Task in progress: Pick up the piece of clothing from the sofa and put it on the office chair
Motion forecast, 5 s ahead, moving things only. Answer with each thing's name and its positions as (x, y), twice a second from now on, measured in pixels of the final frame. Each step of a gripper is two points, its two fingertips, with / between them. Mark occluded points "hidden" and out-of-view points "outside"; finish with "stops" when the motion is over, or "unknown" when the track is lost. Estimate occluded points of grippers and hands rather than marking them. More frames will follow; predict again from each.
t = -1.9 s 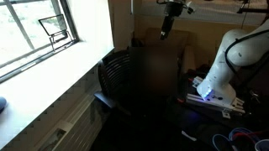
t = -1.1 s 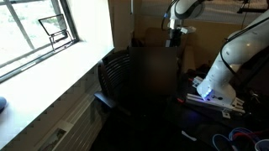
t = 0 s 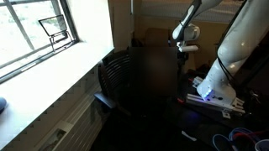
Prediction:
gripper: (183, 64)/(174, 65) (181, 63)/(172, 63) (188, 63)/(179, 61) (186, 60)/(178, 57) (183, 55)/(177, 52) (180, 58)/(176, 54) (177, 66)/(173, 63) (173, 67)/(169, 63) (167, 69)/(165, 64) (167, 71)/(165, 68) (166, 71)/(166, 70)

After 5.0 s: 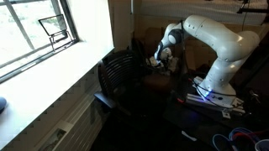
beige garment: (169, 66) (170, 61) (170, 56) (169, 50) (165, 44) (154, 46) (150, 32) (146, 18) (126, 22) (124, 34) (131, 42)
gripper: (166, 71)/(166, 70) (169, 59)/(168, 59) (171, 49)/(171, 49) (173, 45)/(173, 44) (169, 28)/(169, 28) (153, 30)/(153, 30) (154, 19)/(153, 19) outside outside outside (119, 23)/(119, 23)

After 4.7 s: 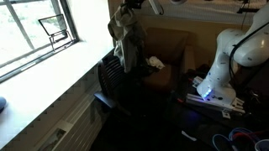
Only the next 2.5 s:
beige garment: (127, 38) (133, 43) (140, 49) (141, 50) (133, 60) (128, 84)
gripper: (122, 6)/(121, 6) (123, 34)/(123, 33) (141, 37)/(141, 36) (141, 26)/(141, 25) (131, 6)/(130, 5) (131, 6)/outside

